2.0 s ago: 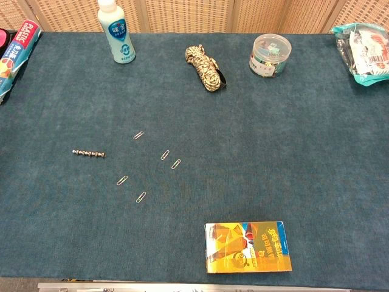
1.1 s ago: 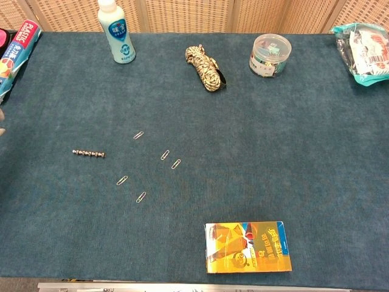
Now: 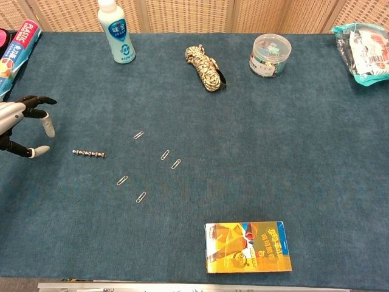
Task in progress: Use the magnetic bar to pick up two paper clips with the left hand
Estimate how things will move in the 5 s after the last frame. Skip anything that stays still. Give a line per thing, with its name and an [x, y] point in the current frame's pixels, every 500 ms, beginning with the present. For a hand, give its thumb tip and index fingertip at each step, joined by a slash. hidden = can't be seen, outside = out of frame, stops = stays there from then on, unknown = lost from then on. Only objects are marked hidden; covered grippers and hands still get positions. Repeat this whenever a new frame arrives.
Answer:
left robot hand: [49, 148]/[52, 136] [60, 151]/[63, 140] [72, 153]/[77, 142] [78, 154]/[82, 143] [80, 156]/[84, 146] [82, 156]/[85, 147] [84, 157]/[86, 148] stops

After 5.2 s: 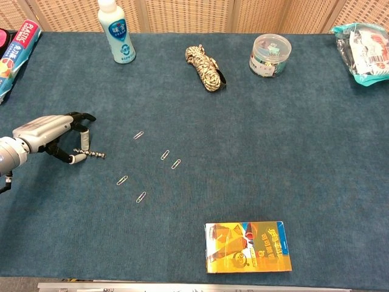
silver beaded magnetic bar: [89, 153] [88, 153] [87, 147] [97, 135] [110, 127] [118, 126] [122, 127] [124, 131] [132, 138] [139, 146] [148, 150]
silver paper clip: [139, 135] [139, 135] [139, 135] [139, 135] [139, 135] [139, 135] [139, 135] [140, 136] [148, 144] [154, 151] [162, 157]
left robot hand: [85, 156]/[85, 150] [83, 156]/[83, 150] [82, 150]/[82, 143] [92, 137]/[92, 131] [105, 129]/[106, 123] [114, 128]/[114, 122] [118, 129]/[118, 123] [119, 132]/[119, 127] [127, 140]/[127, 134] [134, 148]/[134, 142] [143, 151]/[143, 145]

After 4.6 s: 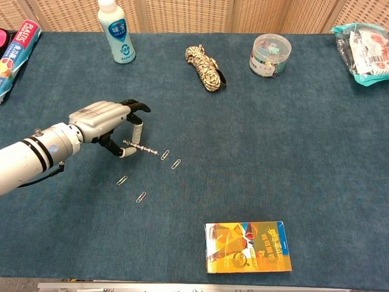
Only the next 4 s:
silver beaded magnetic bar: [140, 147] [150, 151] [150, 150] [150, 151] [145, 150] [120, 142] [81, 134] [62, 143] [60, 149]
silver paper clip: [155, 153] [164, 158] [164, 157] [164, 157] [160, 156] [136, 146] [98, 137] [78, 145] [75, 151]
silver paper clip: [165, 155] [165, 155] [165, 155] [165, 155] [161, 153] [137, 144] [99, 135] [79, 144] [75, 148]
left robot hand: [135, 149]/[136, 143] [145, 152]/[145, 146] [145, 152]/[145, 146] [144, 152]/[145, 146] [140, 152]/[140, 146] [115, 144]/[114, 138] [77, 137]/[75, 131] [54, 140]/[60, 120] [22, 126]/[29, 92]

